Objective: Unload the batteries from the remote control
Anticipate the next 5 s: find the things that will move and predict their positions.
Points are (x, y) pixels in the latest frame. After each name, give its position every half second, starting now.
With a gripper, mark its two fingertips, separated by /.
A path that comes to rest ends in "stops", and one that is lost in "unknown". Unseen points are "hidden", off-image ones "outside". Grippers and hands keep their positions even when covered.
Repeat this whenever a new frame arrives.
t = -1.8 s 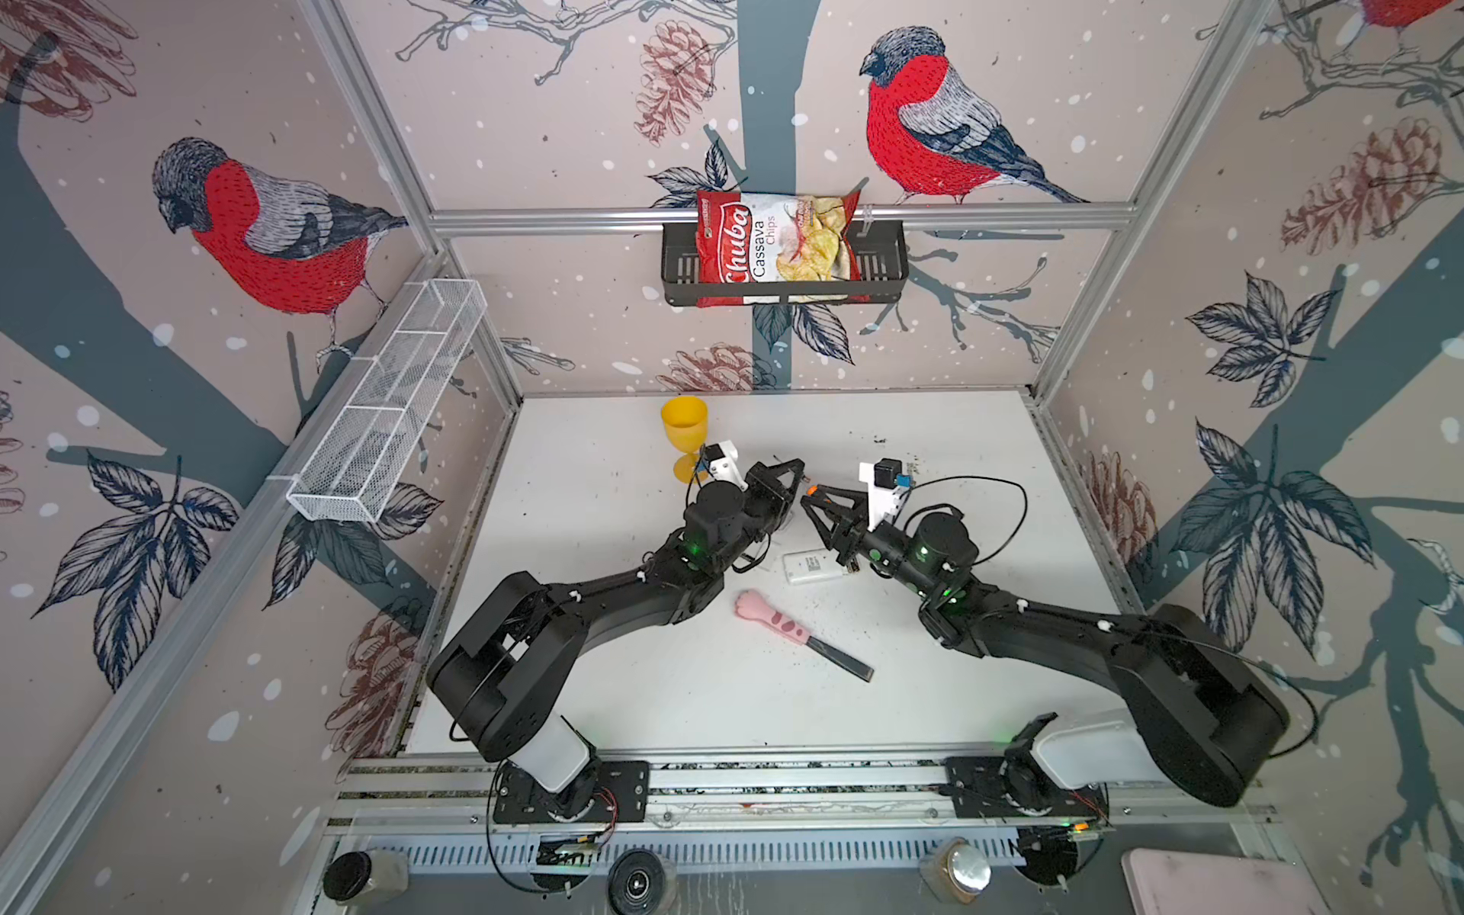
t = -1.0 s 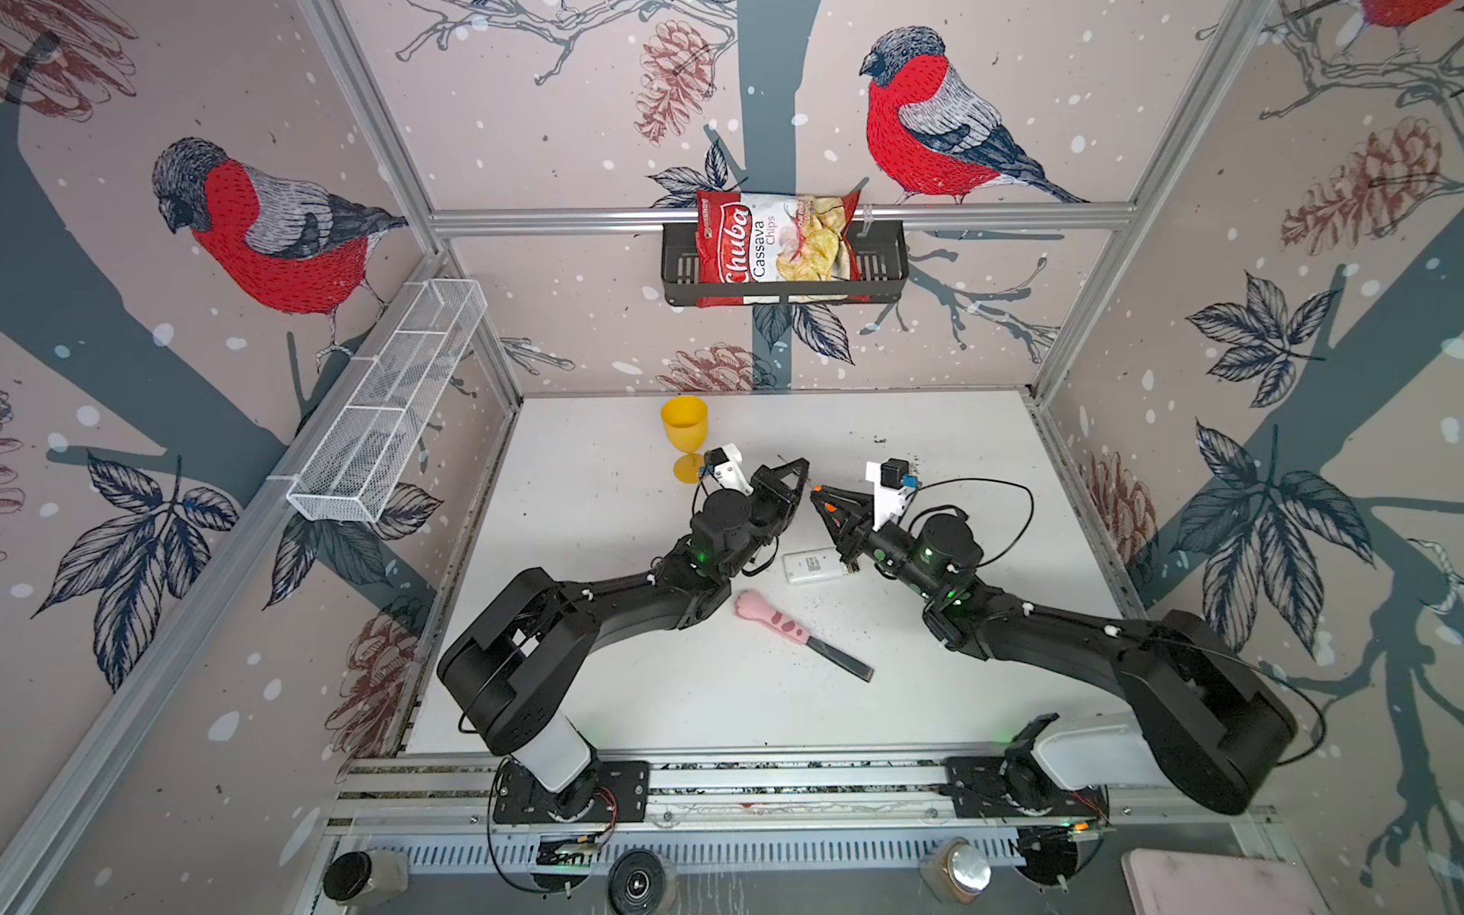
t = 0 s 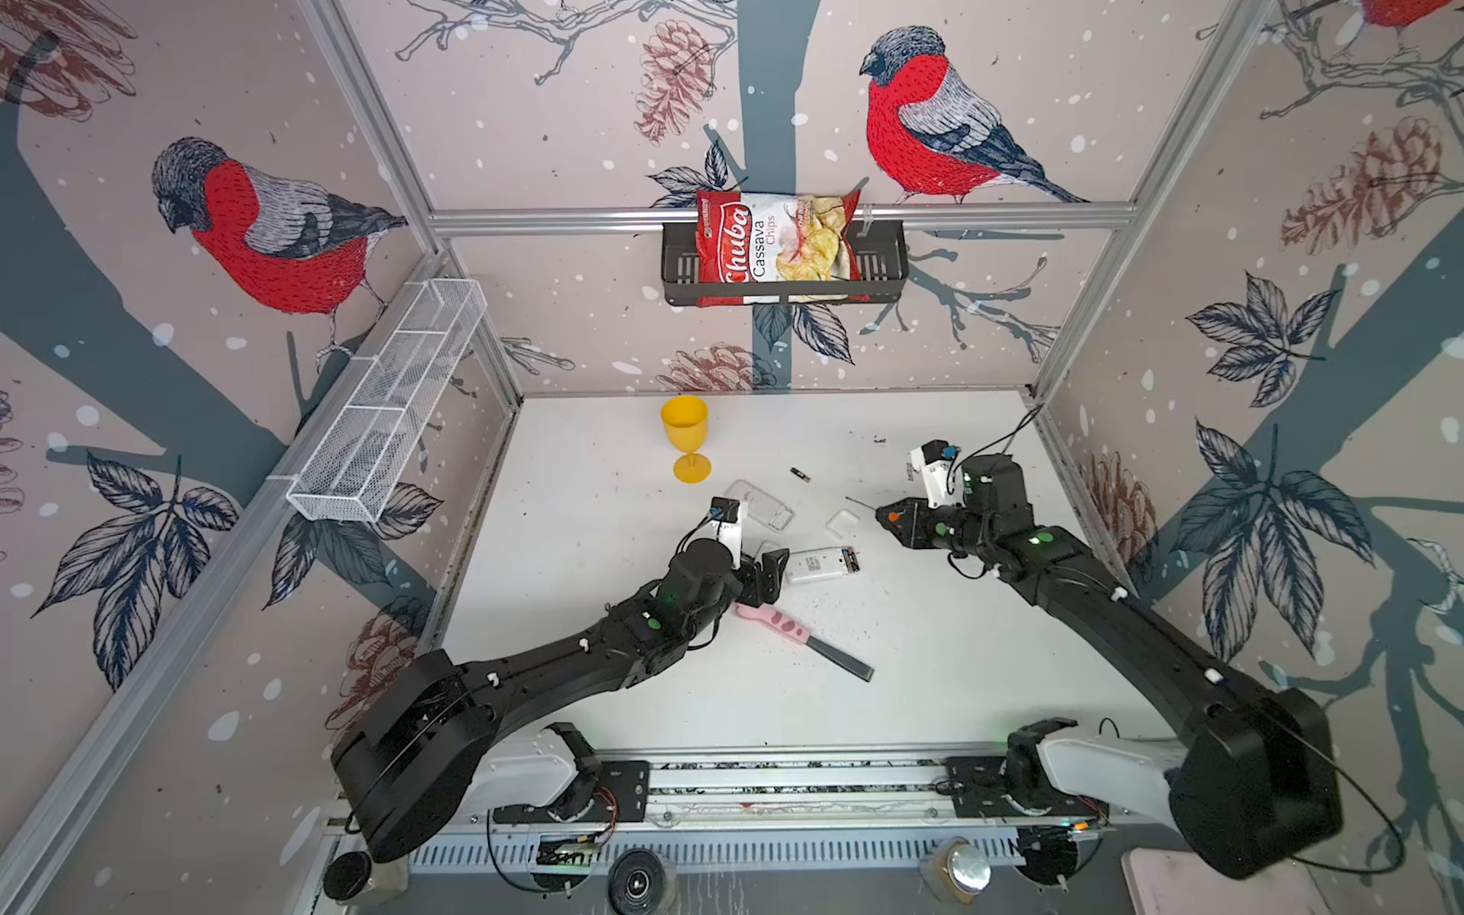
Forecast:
white remote control: (819, 565) (819, 565) (819, 565) (819, 565) (817, 563) (810, 563) (802, 557) (797, 554) stops
orange and black screwdriver: (878, 510) (881, 524) (883, 538) (884, 550) (879, 557) (872, 563) (864, 555) (859, 550) (862, 549) (855, 558) (847, 562)
small dark battery: (846, 558) (846, 558) (846, 558) (846, 558) (845, 560) (837, 563) (830, 555) (824, 552) (823, 551) (816, 554) (808, 554)
small dark battery: (853, 558) (853, 558) (853, 558) (853, 558) (852, 560) (842, 563) (834, 555) (829, 552) (828, 551) (820, 553) (815, 552)
robot's left gripper: (743, 543)/(787, 553) (766, 566)/(813, 591) (774, 571)/(818, 597) (774, 569)/(817, 594) (771, 560)/(815, 583) (756, 554)/(802, 572) (745, 545)/(792, 559) (748, 539)/(795, 552) stops
robot's right gripper: (877, 514)/(886, 514) (882, 537)/(891, 537) (880, 547)/(889, 547) (881, 552)/(890, 552) (876, 562)/(885, 561) (866, 566)/(875, 565) (857, 560)/(866, 559) (852, 553)/(860, 552) (859, 554)/(868, 553) (849, 563)/(858, 562) (844, 572)/(852, 571)

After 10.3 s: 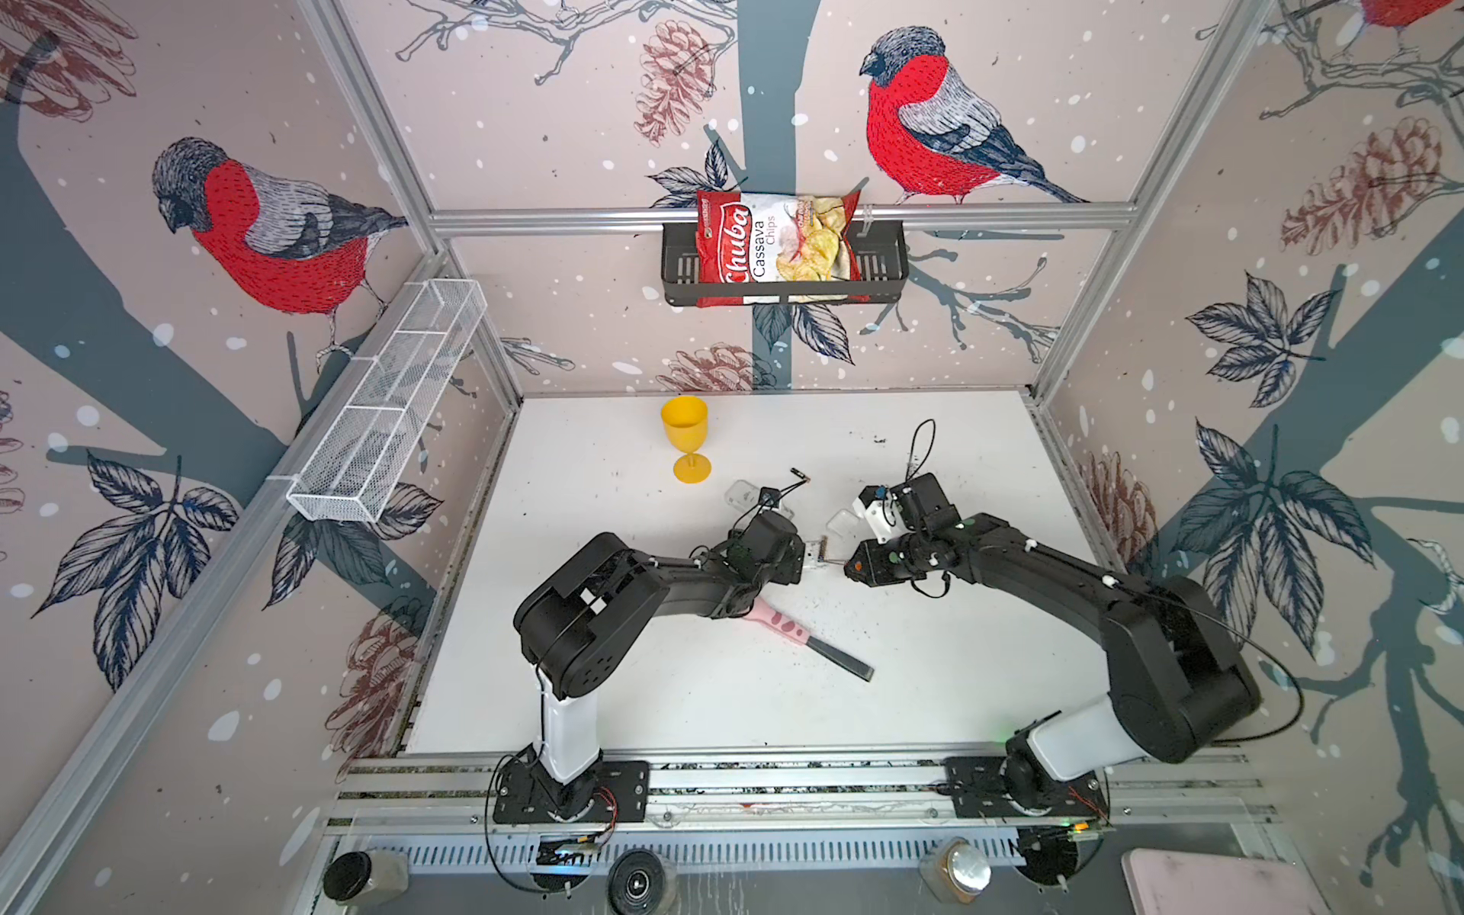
orange and black screwdriver: (849, 565) (849, 564) (848, 562) (848, 558) (847, 555) (843, 550) (842, 544) (845, 538) (864, 532) (884, 529) (874, 536)
robot's left gripper: (754, 541)/(798, 550) (754, 542)/(798, 551) (754, 542)/(797, 552) (754, 542)/(797, 552) (754, 542)/(798, 551) (754, 542)/(798, 551) (756, 543)/(799, 552) (756, 542)/(800, 551) (752, 533)/(801, 544) (739, 537)/(793, 550) (703, 565)/(758, 576)
robot's right gripper: (846, 571)/(854, 571) (846, 573)/(855, 572) (845, 564)/(854, 563) (846, 558)/(855, 557) (848, 558)/(856, 557) (841, 556)/(849, 556) (839, 548)/(848, 547) (841, 543)/(849, 542) (853, 532)/(861, 532) (899, 532)/(909, 534) (868, 532)/(877, 533)

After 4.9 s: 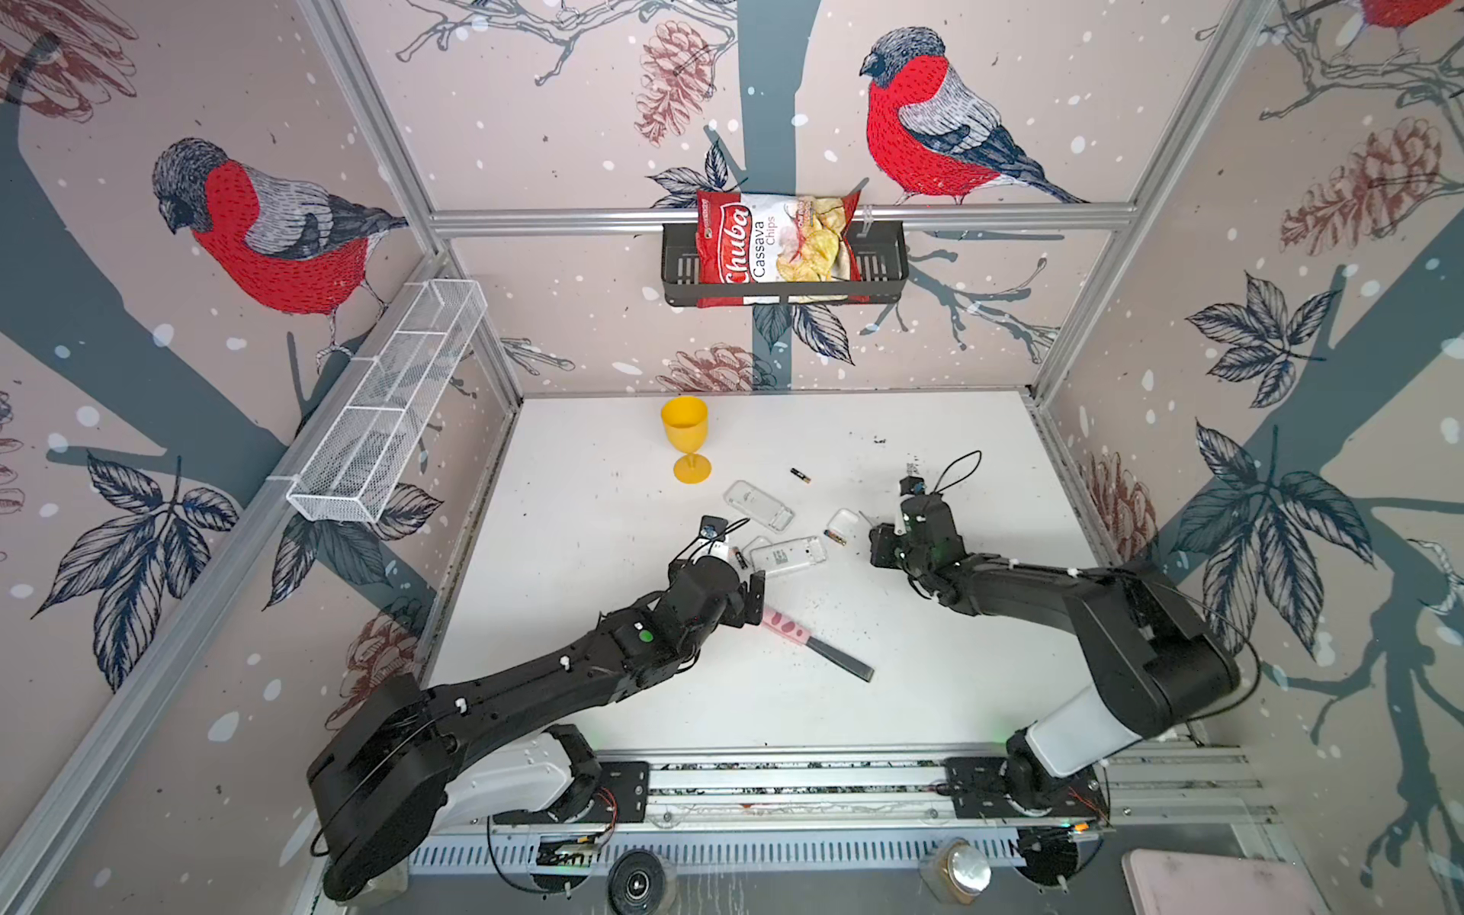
robot's left gripper: (706, 562)/(762, 574) (684, 578)/(740, 585) (660, 542)/(719, 543) (610, 504)/(675, 499) (542, 524)/(600, 504) stops
robot's right gripper: (872, 533)/(881, 535) (854, 538)/(870, 539) (863, 504)/(890, 506) (909, 499)/(959, 511) (958, 519)/(1015, 537) (987, 526)/(1047, 549) (994, 523)/(1055, 546) (988, 494)/(1047, 511) (974, 503)/(1030, 516) stops

